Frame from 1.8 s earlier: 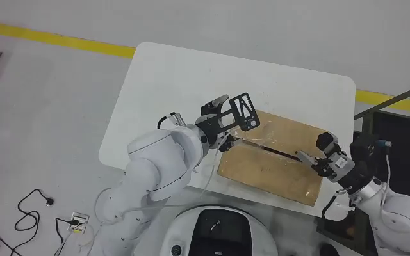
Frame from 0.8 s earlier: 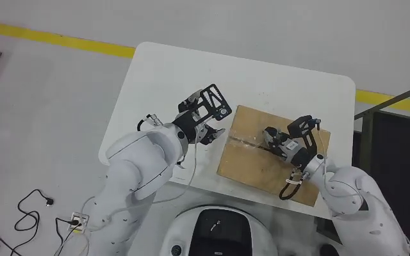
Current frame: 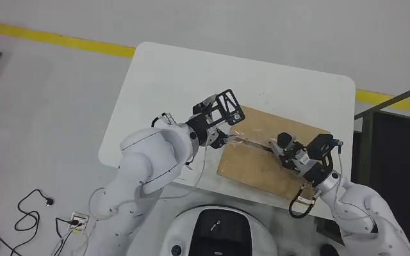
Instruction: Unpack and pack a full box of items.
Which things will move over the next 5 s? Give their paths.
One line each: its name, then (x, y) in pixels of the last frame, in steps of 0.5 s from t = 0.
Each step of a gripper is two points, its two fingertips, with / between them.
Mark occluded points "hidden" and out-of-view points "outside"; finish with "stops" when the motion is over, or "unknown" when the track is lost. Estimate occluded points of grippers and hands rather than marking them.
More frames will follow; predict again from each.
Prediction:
robot's left gripper: (211, 95)/(235, 140) (211, 93)/(235, 138) (204, 87)/(232, 134) (201, 88)/(229, 133) (208, 88)/(234, 135) (211, 90)/(236, 138) (211, 93)/(236, 140) (208, 91)/(234, 138) (210, 91)/(234, 138) stops
robot's right gripper: (267, 145)/(279, 135) (289, 149)/(304, 137) (258, 148)/(275, 135) (264, 137)/(267, 135) (292, 137)/(292, 137) (312, 135)/(313, 135) (288, 137)/(306, 133) (271, 129)/(284, 125) (281, 129)/(281, 129) (291, 137)/(291, 137) (303, 143)/(303, 143)

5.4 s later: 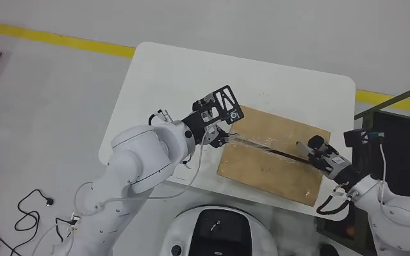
brown cardboard box: (275, 154) (275, 154) (275, 154) (275, 154) (276, 155) (279, 156) (280, 156) (282, 157) stops
robot's left gripper: (214, 91)/(238, 139) (211, 90)/(236, 138) (209, 90)/(234, 138) (209, 91)/(234, 138) (211, 91)/(235, 138) (214, 90)/(237, 138) (219, 91)/(241, 140) (220, 92)/(243, 141) stops
robot's right gripper: (294, 144)/(310, 141) (274, 141)/(293, 137) (271, 138)/(284, 136) (281, 136)/(281, 136) (289, 142)/(289, 142) (292, 147)/(292, 147) (289, 144)/(290, 144) (293, 148)/(294, 148) (295, 149)/(296, 149) (294, 157)/(323, 144) (327, 140)/(344, 134)

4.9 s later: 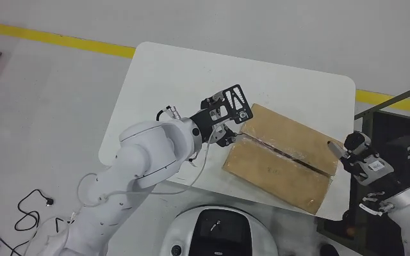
robot's left gripper: (223, 90)/(245, 140) (213, 87)/(239, 136) (205, 87)/(232, 136) stops
robot's right gripper: (325, 145)/(350, 136) (275, 136)/(275, 136) (247, 136)/(247, 136) (260, 137)/(260, 137) (278, 143)/(278, 142) (292, 148)/(292, 148) (297, 141)/(297, 141) (246, 131)/(246, 131) (254, 134)/(254, 134) (285, 143)/(285, 143) (315, 151)/(316, 151)

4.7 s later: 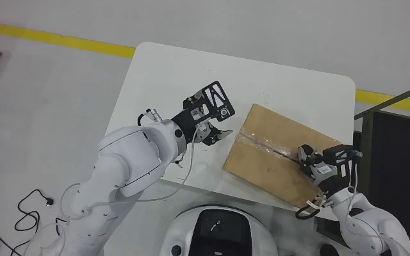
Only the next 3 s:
brown cardboard box: (283, 157) (283, 157) (283, 157) (271, 152) (264, 148) stops
robot's left gripper: (205, 87)/(232, 136) (205, 87)/(232, 136) (205, 87)/(232, 136) (205, 87)/(232, 136) (205, 87)/(232, 136) (187, 77)/(224, 119) (183, 86)/(221, 124)
robot's right gripper: (297, 147)/(297, 147) (347, 148)/(348, 148) (354, 172)/(355, 173) (315, 153)/(316, 153) (312, 142)/(312, 142) (359, 120)/(360, 120) (342, 120)/(343, 120)

